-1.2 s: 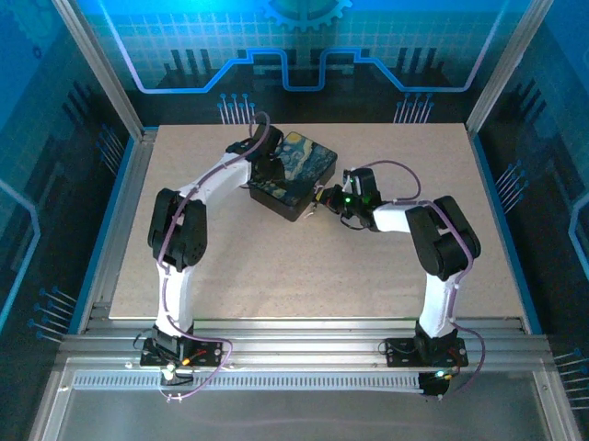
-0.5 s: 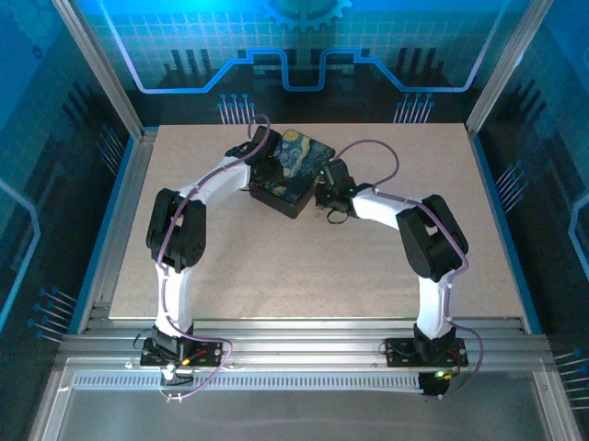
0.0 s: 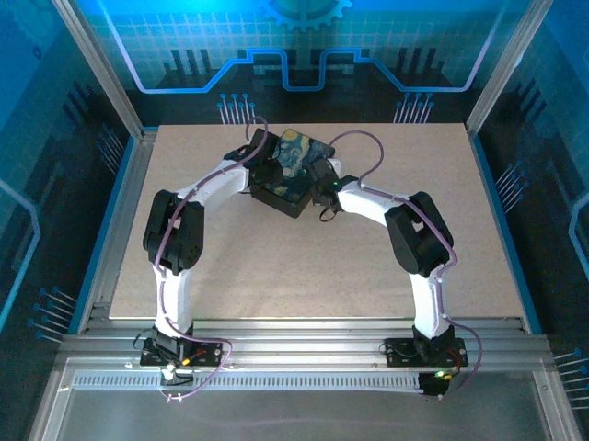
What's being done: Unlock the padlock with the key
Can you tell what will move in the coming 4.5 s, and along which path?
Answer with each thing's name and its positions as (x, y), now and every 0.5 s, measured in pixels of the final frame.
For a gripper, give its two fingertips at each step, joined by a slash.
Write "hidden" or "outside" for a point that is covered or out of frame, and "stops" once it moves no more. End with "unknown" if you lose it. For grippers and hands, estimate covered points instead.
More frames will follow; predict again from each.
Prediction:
Starry Night tin box: (292, 172) (293, 170) (293, 170) (287, 173) (281, 178) stops
small padlock with keys: (319, 192) hidden hidden (362, 189) (375, 215) stops
robot's left gripper: (266, 178)/(275, 177) (269, 180)/(277, 177) (269, 180)/(277, 178) (268, 183)/(276, 181) (259, 188)/(269, 185) (231, 189)/(253, 181) (203, 195)/(234, 191) (195, 208)/(227, 209) (191, 206)/(222, 205) (191, 206)/(222, 205)
robot's right gripper: (327, 192)/(331, 192) (326, 185)/(329, 186) (347, 179)/(348, 181) (364, 184)/(367, 187) (378, 210)/(389, 216) (385, 192)/(412, 202) (399, 204)/(432, 206) (394, 209)/(426, 209) (376, 213)/(406, 207) (378, 210)/(408, 205)

